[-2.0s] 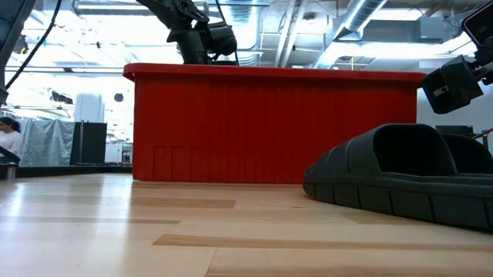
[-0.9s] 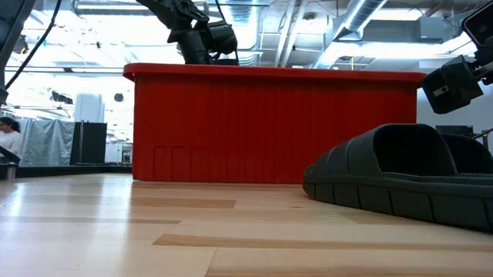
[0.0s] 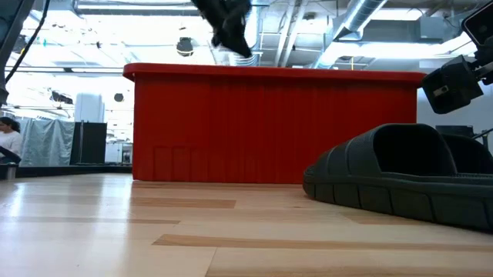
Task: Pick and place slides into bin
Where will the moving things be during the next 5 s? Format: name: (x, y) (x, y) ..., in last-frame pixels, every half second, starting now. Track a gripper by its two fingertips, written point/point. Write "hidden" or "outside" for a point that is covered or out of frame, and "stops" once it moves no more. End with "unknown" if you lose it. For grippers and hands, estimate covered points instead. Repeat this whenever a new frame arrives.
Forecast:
robot's left gripper: (248, 57)/(251, 55) outside outside outside outside (164, 8)/outside (133, 3)/outside (116, 35)/(110, 25) (113, 47)/(107, 38) (120, 44)/(117, 34) (122, 39)/(120, 28)
robot's right gripper: outside/(450, 69) outside/(450, 69) outside/(450, 69) outside/(450, 69) outside/(447, 70) outside/(446, 63) outside/(443, 27) outside outside outside outside

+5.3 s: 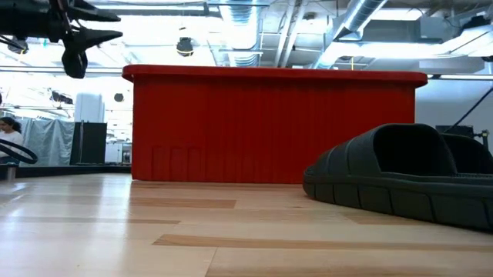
robot's left gripper: (123, 32)/(121, 20) (122, 24)/(120, 12) (122, 23)/(120, 11) (122, 21)/(119, 8) (122, 22)/(119, 10) (120, 18)/(116, 6) (120, 21)/(116, 8) (120, 21)/(116, 8) (119, 19)/(115, 6) (119, 19)/(115, 6) (119, 23)/(115, 10)
robot's right gripper: outside outside outside outside (432, 35)/(413, 61) (447, 99)/(415, 112) (432, 96)/(396, 104) (421, 117)/(383, 117) (417, 181)/(381, 165) (395, 170)/(393, 170) (386, 142)/(385, 141)

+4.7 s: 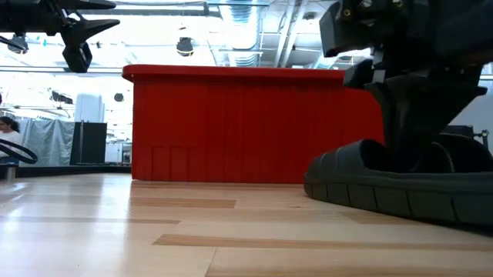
black slide sandal: (428, 182) (420, 168) (408, 106) (379, 48) (340, 14) (279, 3) (278, 17) (286, 43) (285, 64) hidden hidden
robot's left gripper: (119, 19)/(115, 6) (119, 23)/(115, 10) (119, 24)/(115, 11) (117, 23)/(113, 10) (117, 23)/(113, 10) (117, 24)/(113, 10) (114, 19)/(108, 4) (121, 29)/(117, 17) (123, 37)/(122, 26) stops
robot's right gripper: (392, 161)/(392, 161) (384, 127)/(384, 127) (371, 80)/(371, 80) (364, 25)/(364, 25) outside outside outside (282, 31)/(282, 31) (286, 58)/(286, 58) (282, 77)/(282, 77) (277, 100)/(277, 100)

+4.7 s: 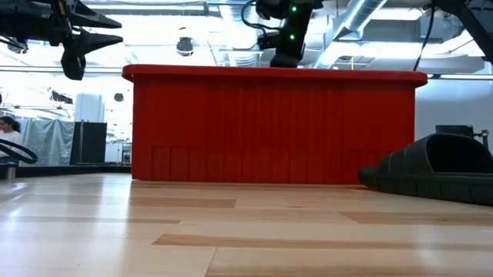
robot's right gripper: (281, 84)/(281, 84) (274, 116)/(274, 116) (276, 138)/(276, 138) (276, 139)/(276, 138) (275, 140)/(275, 137) (273, 142)/(274, 135) (273, 140)/(272, 133) (263, 120)/(263, 112) (260, 75)/(262, 68) (282, 21)/(287, 17) outside

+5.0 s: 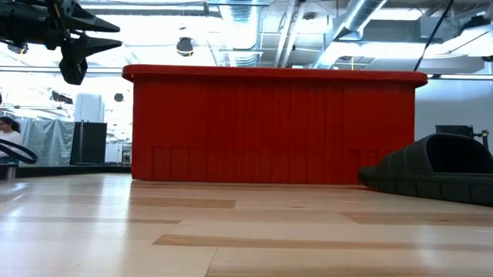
black slide sandal: (448, 172) (448, 172) (448, 172) (448, 172) (448, 172) (448, 172) (448, 172) (451, 166) (455, 148) (447, 111) (420, 64)
robot's right gripper: (301, 2)/(303, 2) outside outside/(380, 8) (460, 37)/(442, 44) (467, 98)/(446, 90) (457, 128)/(435, 115) (434, 157)/(416, 143) (430, 159)/(429, 158) (430, 136)/(430, 136) (423, 103)/(423, 103) (398, 63)/(398, 63)

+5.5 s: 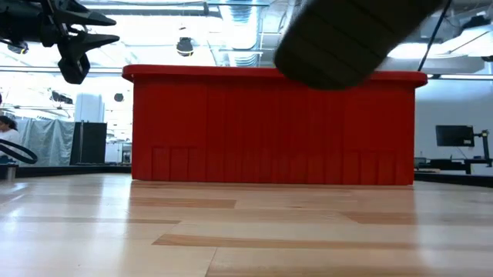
black slide sandal: (360, 22) (285, 2) (288, 4) (291, 18) (295, 53) (297, 77) hidden hidden hidden hidden hidden
robot's left gripper: (119, 36)/(115, 24) (119, 37)/(115, 24) (118, 42)/(115, 30) (120, 48)/(118, 36) (121, 54)/(120, 43) stops
robot's right gripper: (347, 12)/(347, 12) outside outside (280, 16)/(280, 16) (290, 48)/(290, 48) (286, 85)/(286, 85) (294, 106)/(294, 106) (298, 109)/(298, 109) (297, 110)/(297, 110) (304, 123)/(304, 123) (305, 134)/(305, 134)

